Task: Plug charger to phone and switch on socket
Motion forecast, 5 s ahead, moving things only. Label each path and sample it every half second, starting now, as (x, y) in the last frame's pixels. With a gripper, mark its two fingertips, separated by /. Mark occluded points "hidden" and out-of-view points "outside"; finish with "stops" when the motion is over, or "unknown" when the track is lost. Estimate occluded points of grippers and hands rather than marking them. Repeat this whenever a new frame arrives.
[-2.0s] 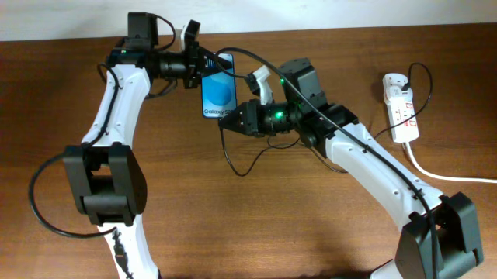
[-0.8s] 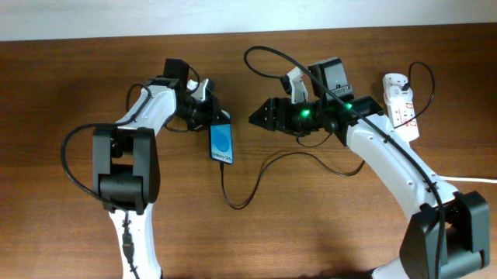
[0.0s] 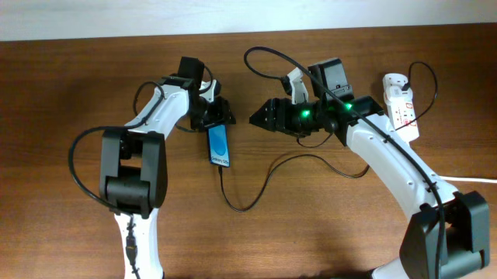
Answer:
robot's left gripper: (219, 126)/(235, 122) (207, 125)/(231, 119) (187, 75)/(213, 71) (179, 43)/(215, 43) stops
robot's right gripper: (253, 119)/(271, 123) (253, 120)/(272, 124) (266, 120)/(292, 122) (391, 114)/(420, 133) outside (473, 94)/(492, 119) (432, 98)/(456, 117) (421, 96)/(449, 112) (418, 100)/(447, 114) stops

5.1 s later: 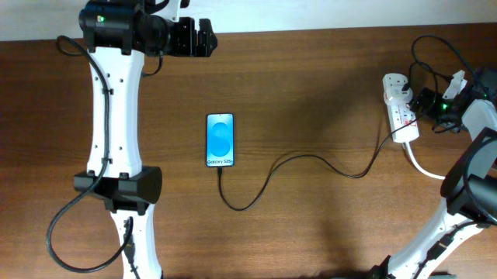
robot's left gripper: (178, 44)/(216, 43) (179, 44)/(216, 43) (178, 44)/(216, 43) (179, 44)/(216, 43) (179, 44)/(216, 43) (179, 44)/(216, 43) (179, 44)/(216, 43) (179, 44)/(216, 43) (179, 44)/(216, 43) (179, 64)/(215, 67) (136, 134)/(180, 143)
robot's right gripper: (415, 99)/(444, 113) (414, 99)/(443, 113) (414, 101)/(441, 117) (478, 72)/outside (400, 87)/(448, 90) (371, 144)/(420, 134) (339, 162)/(383, 145) (341, 172)/(382, 163) stops

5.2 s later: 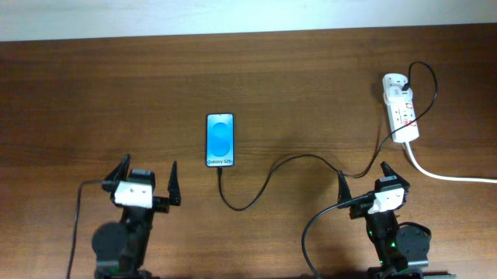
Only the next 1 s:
robot's left gripper: (129, 156)/(173, 161) (130, 174)/(173, 178) (130, 174)/(173, 178)

